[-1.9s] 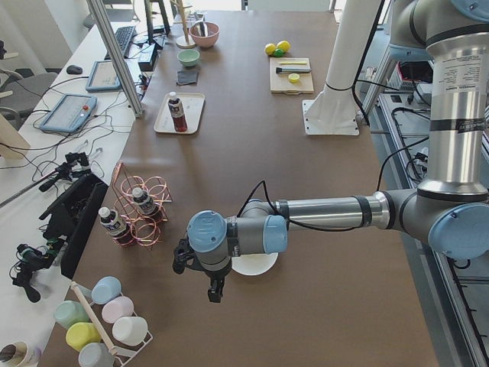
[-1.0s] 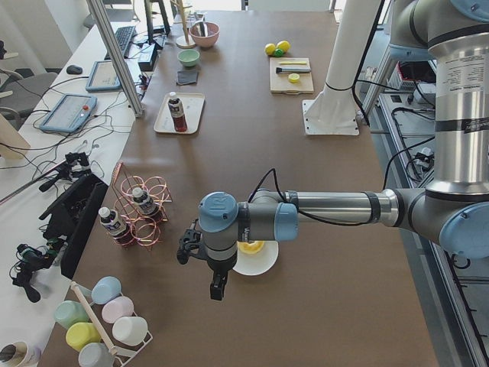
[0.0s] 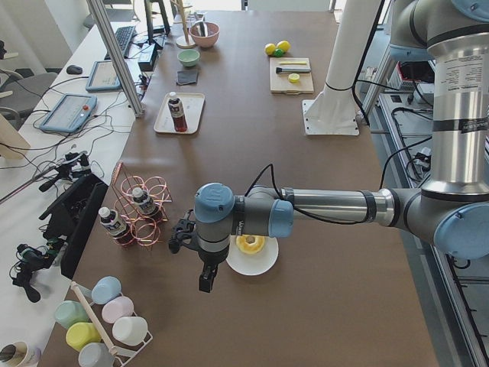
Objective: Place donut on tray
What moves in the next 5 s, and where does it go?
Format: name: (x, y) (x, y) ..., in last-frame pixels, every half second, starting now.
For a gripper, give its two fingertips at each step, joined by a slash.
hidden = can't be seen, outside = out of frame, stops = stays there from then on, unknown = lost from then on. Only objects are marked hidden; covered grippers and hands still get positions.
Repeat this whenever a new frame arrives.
robot's left gripper: (209, 287)/(219, 259) (207, 275)/(218, 247) (207, 264)/(218, 237) (210, 279)/(220, 251) (218, 292)/(228, 265) (230, 294)/(239, 269) (239, 289)/(247, 264) (239, 287)/(246, 266) (237, 285)/(243, 268) (240, 277)/(243, 267) (242, 268)/(243, 264)
robot's right gripper: (245, 8)/(246, 2) (243, 5)/outside (241, 1)/outside (243, 7)/(242, 2) (240, 18)/(241, 13) (243, 23)/(243, 19) stops

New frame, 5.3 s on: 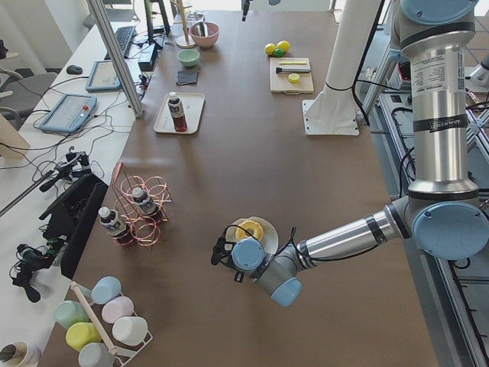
yellow glazed donut: (249, 232) (235, 200) hidden hidden (225, 94) (230, 85) (236, 75) stops
round white plate: (252, 239) (239, 206) (229, 169) (225, 132) (230, 99) (234, 87) (239, 76) stops
robot's left gripper: (242, 266)/(242, 265) (232, 234)/(233, 233) (225, 195)/(225, 194) (227, 147)/(227, 147) (232, 111)/(232, 111) (238, 97)/(238, 97) (244, 89)/(244, 89) stops
robot's right gripper: (242, 24)/(243, 19) (244, 22)/(245, 18) (243, 24)/(245, 20) (242, 33)/(245, 30) (242, 42)/(247, 40) (242, 51)/(248, 50) (246, 59)/(253, 58) (250, 67)/(256, 67) (251, 66)/(256, 66) (253, 62)/(259, 61) (254, 67)/(260, 66)

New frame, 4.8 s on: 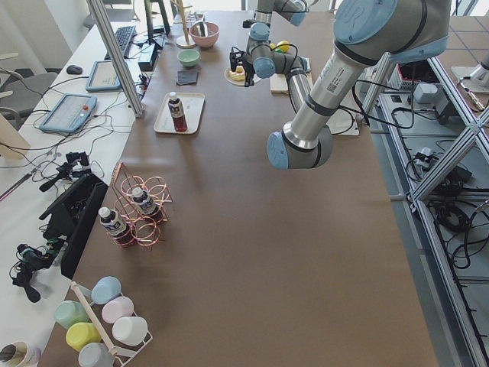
yellow glazed donut: (238, 73) (238, 73) (234, 71) (226, 69) (219, 67) (207, 71) (194, 78) (180, 84) (180, 94) (180, 104) (180, 104)
round white plate: (241, 74) (241, 74) (237, 73) (230, 71) (223, 69) (212, 73) (198, 80) (184, 87) (183, 96) (183, 106) (183, 106)
robot's left gripper: (246, 87)/(246, 87) (246, 88)/(246, 87) (246, 87)/(246, 87) (247, 93)/(247, 90) (238, 108)/(241, 94) (231, 130)/(236, 115) (226, 141)/(233, 125) (220, 146)/(227, 129) (218, 146)/(224, 129) (217, 147)/(224, 130) (214, 149)/(221, 131)
robot's right gripper: (254, 65)/(260, 64) (254, 69)/(259, 67) (256, 70)/(257, 69) (254, 67)/(255, 67) (246, 64)/(246, 64) (227, 70)/(227, 70) (209, 75)/(210, 75) (200, 84)/(200, 84) (197, 98)/(197, 98) (195, 101)/(201, 100) (189, 78)/(202, 76)

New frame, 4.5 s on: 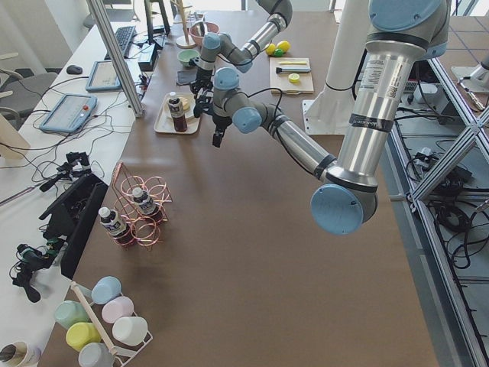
robot's left gripper: (217, 147)/(224, 130) (214, 149)/(221, 131) (191, 180)/(201, 160) (177, 212)/(192, 190) (190, 238)/(203, 213) (199, 257)/(208, 230) (214, 277)/(219, 248) (217, 282)/(222, 252) (219, 284)/(223, 255) stops
robot's right gripper: (195, 101)/(201, 100) (189, 78)/(202, 76) (203, 45)/(211, 39) (225, 18)/(228, 10) (238, 8)/(240, 1) (240, 6)/outside (242, 5)/outside stops

